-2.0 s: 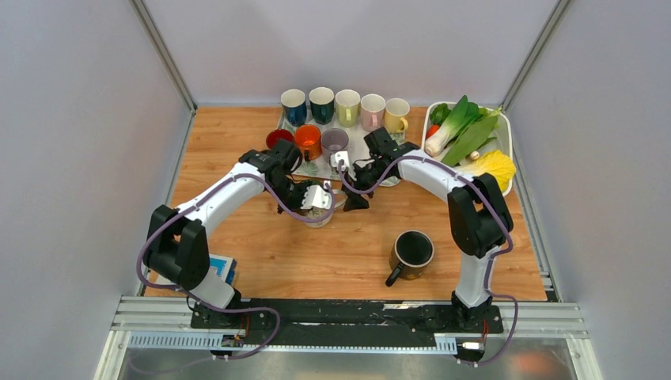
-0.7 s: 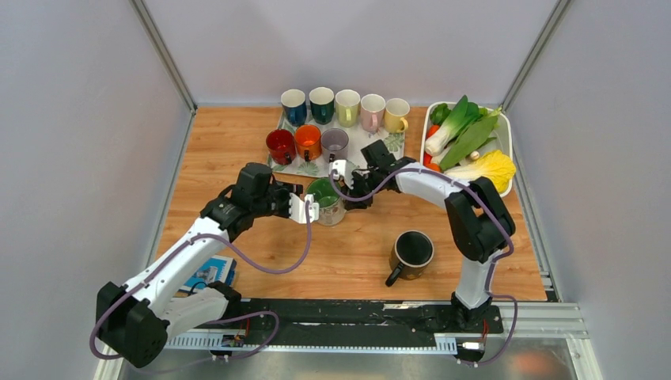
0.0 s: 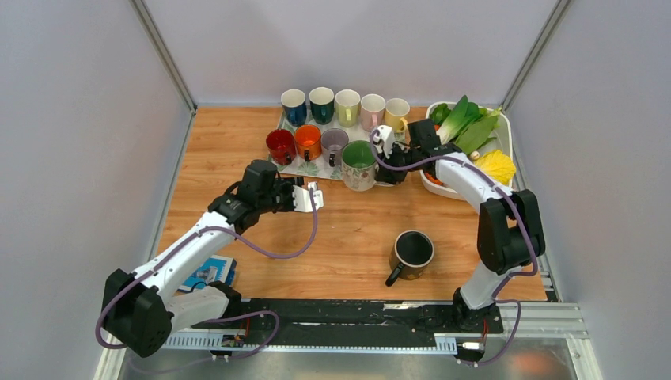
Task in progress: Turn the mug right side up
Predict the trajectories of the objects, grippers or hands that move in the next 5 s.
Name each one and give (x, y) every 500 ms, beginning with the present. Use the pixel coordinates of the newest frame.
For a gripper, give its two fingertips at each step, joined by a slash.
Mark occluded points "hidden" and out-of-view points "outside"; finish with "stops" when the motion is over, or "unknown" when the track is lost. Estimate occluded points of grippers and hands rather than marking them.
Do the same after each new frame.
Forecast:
cream mug with green interior: (359, 165) (362, 146) (363, 143) stops
robot's right gripper: (375, 179)/(377, 175) (375, 160)/(378, 158) (371, 163)/(375, 162) (365, 161)/(369, 160) (362, 156)/(366, 156) (351, 159)/(367, 156) (356, 158)/(372, 155) (336, 162)/(351, 159) (351, 175)/(370, 164) (397, 210)/(402, 187) (416, 248)/(416, 225)

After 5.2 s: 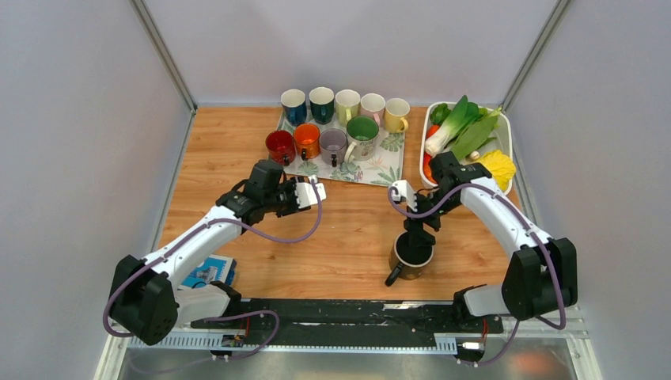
black patterned mug with red interior: (411, 256) (393, 250) (373, 243) (374, 242) (375, 241) (375, 240) (376, 241) (378, 241) (368, 221) (356, 204) (342, 198)
robot's left gripper: (297, 193)/(300, 204) (295, 192)/(298, 203) (284, 198)/(288, 209) (301, 202)/(305, 214) (336, 221)/(338, 236) (349, 210)/(351, 224) (338, 222)/(341, 234) (364, 238)/(366, 243) (366, 229)/(366, 229) (337, 213)/(337, 213) (319, 204)/(319, 204)
robot's right gripper: (409, 246)/(408, 223) (365, 225)/(359, 204) (358, 218)/(354, 196) (374, 212)/(373, 187) (383, 218)/(387, 197) (385, 226)/(390, 204) (380, 225)/(388, 205) (378, 223)/(386, 205) (381, 216)/(391, 198) (380, 210)/(385, 191) (367, 208)/(365, 186)

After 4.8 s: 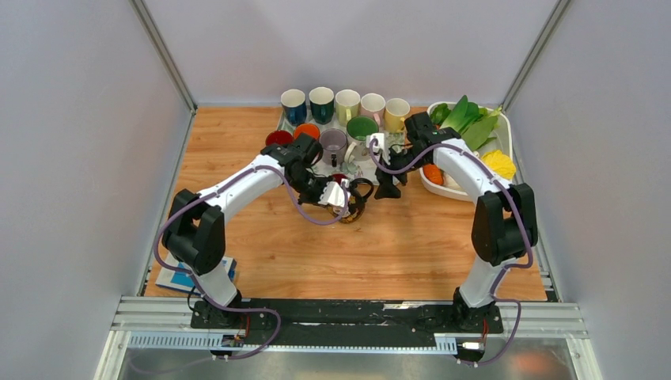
black patterned mug with red interior: (348, 199) (331, 197) (329, 195) (333, 197) (369, 194) (388, 164) (393, 162) (387, 161) stops
robot's left gripper: (327, 206)/(327, 206) (315, 206)/(315, 206) (316, 204)/(316, 204) (318, 189)/(314, 199) (311, 169)/(310, 188) (311, 175)/(312, 194) (308, 175)/(310, 194) (307, 176)/(309, 195) (304, 175)/(306, 194) (287, 168)/(299, 190) (251, 141)/(276, 149)
robot's right gripper: (375, 198)/(375, 176) (361, 212)/(361, 193) (351, 212)/(351, 201) (352, 206)/(353, 202) (386, 211)/(387, 208) (398, 187)/(401, 184) (400, 183)/(404, 181) (393, 182)/(397, 181) (385, 179)/(400, 172) (405, 138)/(436, 128) (418, 126)/(452, 121)

